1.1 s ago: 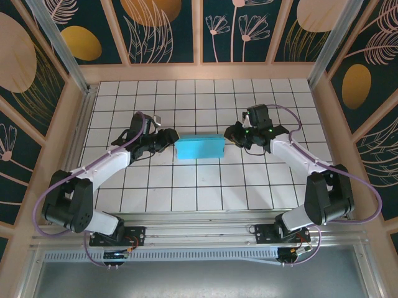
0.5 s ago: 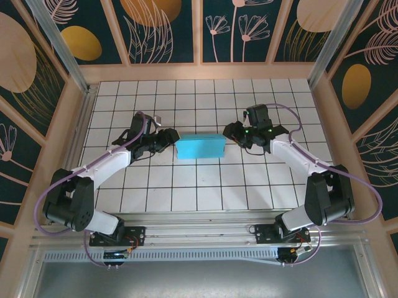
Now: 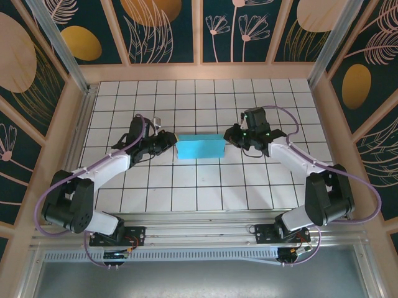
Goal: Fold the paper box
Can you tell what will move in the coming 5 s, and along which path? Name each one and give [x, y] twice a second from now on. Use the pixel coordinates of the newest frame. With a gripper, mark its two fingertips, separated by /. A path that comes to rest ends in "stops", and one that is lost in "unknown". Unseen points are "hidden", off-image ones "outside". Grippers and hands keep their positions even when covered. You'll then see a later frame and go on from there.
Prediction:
blue paper box: [201, 147] [201, 147] [201, 147] [201, 156] [203, 172] [200, 168] [196, 149] [194, 131] [192, 113] [192, 110] [192, 110]
robot's left gripper: [175, 141]/[177, 140] [171, 142]/[177, 138] [176, 142]/[178, 141] [170, 159]/[176, 155] [166, 167]/[175, 160] [178, 174]/[182, 172] [171, 144]/[175, 142] [168, 113]/[172, 111] [170, 111]/[177, 107] [158, 105]/[171, 101] [132, 125]/[153, 121]
robot's right gripper: [225, 137]/[227, 138] [224, 131]/[230, 134] [225, 136]/[227, 137] [227, 153]/[230, 155] [226, 163]/[234, 167] [222, 169]/[225, 171] [212, 145]/[215, 147] [206, 110]/[210, 113] [207, 109]/[213, 114] [223, 88]/[236, 95] [265, 118]/[285, 125]

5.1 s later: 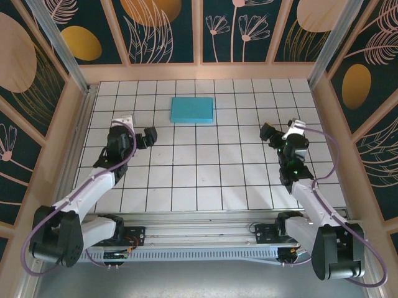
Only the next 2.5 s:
robot's left gripper: [130, 130]/[151, 128] [113, 143]/[136, 141] [103, 155]/[127, 149] [104, 138]/[127, 133] [108, 138]/[130, 136] [107, 136]/[129, 133]
robot's right gripper: [268, 124]/[289, 131] [270, 139]/[291, 143] [268, 135]/[289, 138] stops

